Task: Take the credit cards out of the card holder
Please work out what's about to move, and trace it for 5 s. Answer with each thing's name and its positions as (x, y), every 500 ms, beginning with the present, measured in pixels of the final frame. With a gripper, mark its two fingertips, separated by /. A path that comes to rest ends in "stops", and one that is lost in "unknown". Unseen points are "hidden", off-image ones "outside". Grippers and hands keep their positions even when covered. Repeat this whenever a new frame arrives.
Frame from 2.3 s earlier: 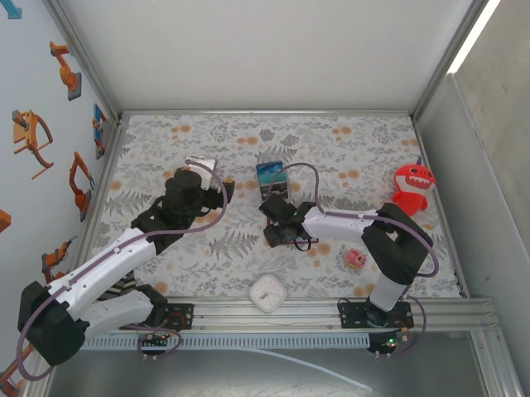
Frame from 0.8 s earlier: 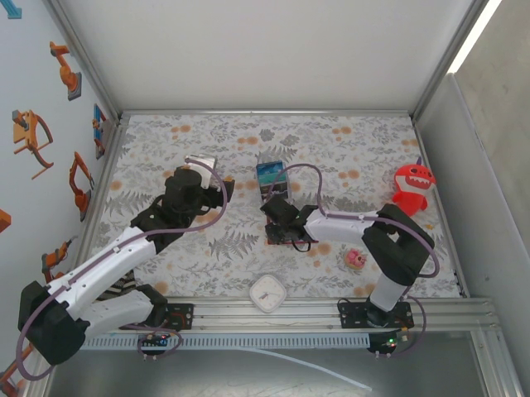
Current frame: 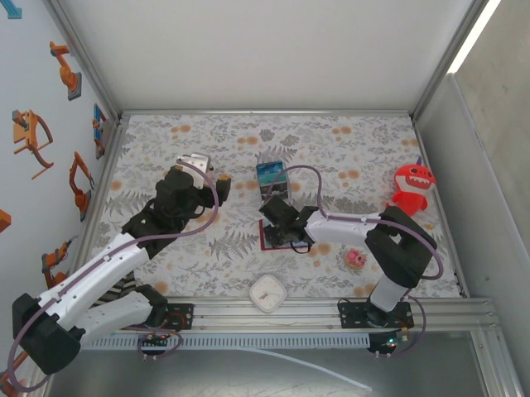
red card holder: (286, 233) (298, 232) (301, 230) (303, 229) (304, 228) (302, 228) (295, 229) stops
robot's left gripper: (191, 166)/(223, 173) (196, 168)/(228, 176) (205, 172)/(236, 181) (222, 181)/(251, 194) (222, 189)/(251, 200) (223, 191)/(252, 201) (225, 196)/(253, 206) (239, 205)/(264, 217) (246, 214)/(270, 227) stops
robot's right gripper: (270, 235)/(274, 233) (287, 231)/(294, 229) (304, 224)/(313, 223) (322, 220)/(331, 220) (305, 223)/(312, 223) (296, 230)/(304, 230) (283, 233)/(289, 234) (284, 232)/(289, 232) (282, 229)/(287, 229) (284, 229)/(290, 230) (286, 231)/(292, 232)

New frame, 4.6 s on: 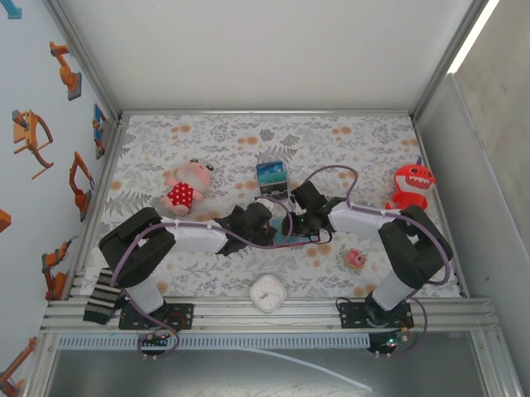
robot's left gripper: (248, 213)/(271, 227) (248, 214)/(271, 228) (246, 213)/(269, 228) (246, 215)/(269, 230) (244, 214)/(267, 230) (242, 214)/(265, 229) (243, 214)/(266, 229) (244, 211)/(268, 226) (257, 206)/(280, 223) stops
robot's right gripper: (284, 230)/(290, 230) (287, 231)/(293, 232) (283, 231)/(289, 232) (284, 232)/(286, 232) (282, 231)/(283, 231) (281, 230)/(281, 230) (288, 228)/(288, 228) (292, 229)/(293, 229) (292, 229)/(292, 229) (297, 228)/(297, 228) (296, 227)/(297, 227)

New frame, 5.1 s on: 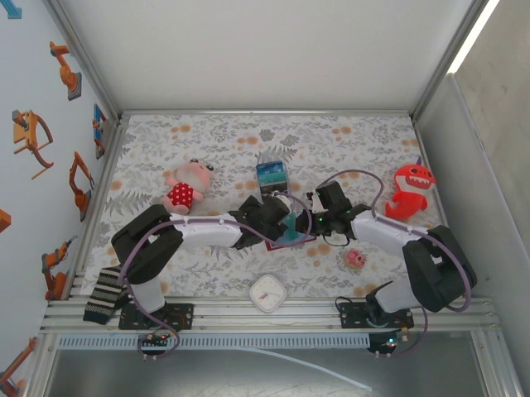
teal credit card: (289, 226) (290, 224) (291, 222) (289, 217) (284, 211) (280, 211) (277, 217) (274, 213) (274, 203) (275, 208) (276, 213)
robot's left gripper: (258, 203)/(280, 221) (260, 206)/(281, 225) (258, 205)/(280, 223) (249, 189)/(275, 206) (241, 172)/(266, 190) (267, 191)/(274, 208) (274, 211)/(274, 211) (265, 209)/(265, 209) (265, 200)/(265, 200) (259, 191)/(264, 205) (269, 197)/(272, 211)
robot's right gripper: (295, 226)/(297, 226) (290, 228)/(293, 229) (292, 228)/(292, 228) (298, 216)/(298, 216) (288, 206)/(288, 206) (283, 213)/(283, 213) (282, 215)/(282, 214) (282, 221)/(295, 206) (275, 209)/(278, 203) (277, 209)/(277, 209) (278, 215)/(278, 215)

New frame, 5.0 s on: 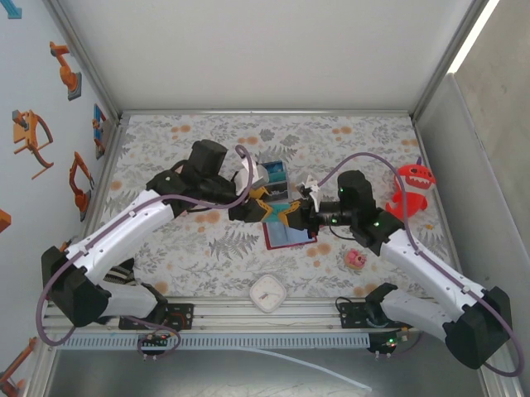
teal credit card: (276, 213) (275, 206) (272, 178) stops
robot's left gripper: (269, 197)/(272, 211) (271, 204)/(271, 204) (266, 179)/(266, 179) (272, 171)/(272, 171) (274, 171)/(274, 171) (271, 168)/(273, 175) (238, 159)/(255, 179) (191, 171)/(221, 178) (177, 180)/(208, 183) stops
robot's right gripper: (278, 215)/(278, 215) (278, 215)/(283, 206) (295, 199)/(316, 192) (303, 196)/(327, 192) (304, 196)/(328, 192) (303, 198)/(325, 195) (289, 218)/(301, 215) (269, 233)/(277, 230) (266, 238)/(279, 232) (269, 238)/(279, 234) (273, 235)/(276, 233)

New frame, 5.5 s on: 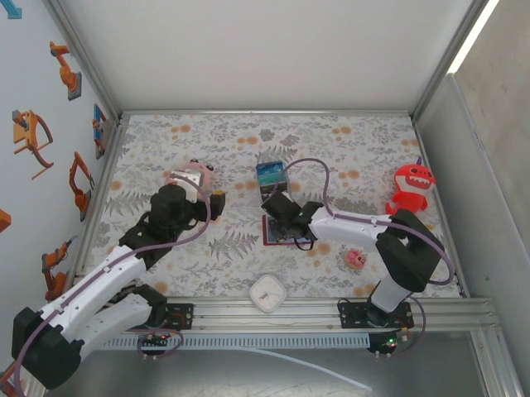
robot's left gripper: (189, 183)/(219, 189) (200, 186)/(229, 195) (212, 189)/(240, 198) (226, 199)/(252, 209) (246, 202)/(271, 213) (247, 207)/(271, 218) (250, 207)/(274, 219) (250, 207)/(274, 219) (248, 208)/(273, 219) (246, 209)/(271, 220) (245, 211)/(270, 223)
robot's right gripper: (279, 228)/(282, 226) (295, 226)/(305, 225) (311, 223)/(322, 223) (295, 219)/(303, 221) (286, 223)/(292, 224) (281, 225)/(286, 226) (282, 225)/(287, 226) (285, 228)/(288, 229) (282, 227)/(284, 228) (284, 228)/(284, 228) (289, 229)/(289, 230)

